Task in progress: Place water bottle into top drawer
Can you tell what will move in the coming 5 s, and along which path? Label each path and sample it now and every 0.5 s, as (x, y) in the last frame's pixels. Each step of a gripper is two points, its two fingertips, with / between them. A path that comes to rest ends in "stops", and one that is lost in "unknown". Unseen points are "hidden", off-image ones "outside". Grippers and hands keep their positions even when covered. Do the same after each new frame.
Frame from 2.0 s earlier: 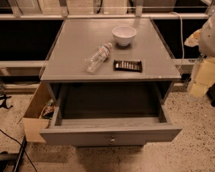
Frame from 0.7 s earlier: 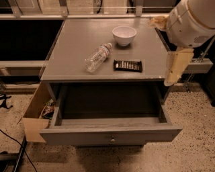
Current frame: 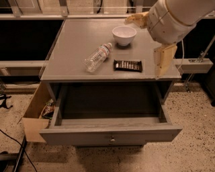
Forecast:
robot gripper with yellow fingers: (125, 22)/(157, 78) (118, 21)/(154, 75) (97, 22)/(139, 68) (78, 23)/(124, 61) (66, 25)/(113, 56) (68, 26)/(110, 55) (73, 23)/(111, 52) (77, 26)/(113, 52) (80, 29)/(114, 53) (84, 34)/(116, 58) (85, 36)/(116, 62)

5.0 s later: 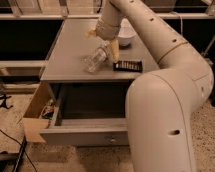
clear plastic water bottle: (98, 58) (98, 58) (98, 58) (97, 57) (97, 57) (96, 56) (95, 56) (95, 55) (96, 55) (101, 56) (110, 61)
robot gripper with yellow fingers: (85, 36)/(116, 62) (84, 37)/(114, 63) (82, 42)/(110, 65) (85, 47)/(105, 64) (86, 48)/(103, 64) (88, 51)/(101, 63) (89, 52)/(100, 62) (88, 52)/(99, 62) (89, 51)/(100, 62) (94, 52)/(106, 64) (103, 56)/(115, 69)

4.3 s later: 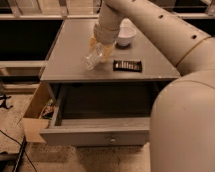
clear plastic water bottle: (98, 55) (107, 59) (116, 64) (124, 68) (133, 81) (138, 93) (138, 102) (133, 106) (127, 110) stops
robot gripper with yellow fingers: (91, 51)/(102, 62) (100, 54)/(112, 67) (109, 58)/(122, 72) (118, 62)/(131, 78) (128, 73)/(140, 92) (132, 85)/(144, 104) (131, 95)/(141, 114) (125, 100)/(134, 118) (119, 103)/(128, 121) stops

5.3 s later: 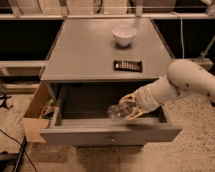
clear plastic water bottle: (126, 109) (124, 109) (122, 109) (120, 111) (118, 113) (119, 112) (120, 111) (121, 111) (122, 112) stops
robot gripper with yellow fingers: (119, 102)/(127, 119) (117, 103)/(124, 118) (115, 104)/(122, 118) (114, 105)/(122, 119) (114, 106)/(122, 121) (115, 105)/(122, 119) (116, 104)/(123, 118) (117, 105)/(123, 118) (118, 106)/(125, 119) stops

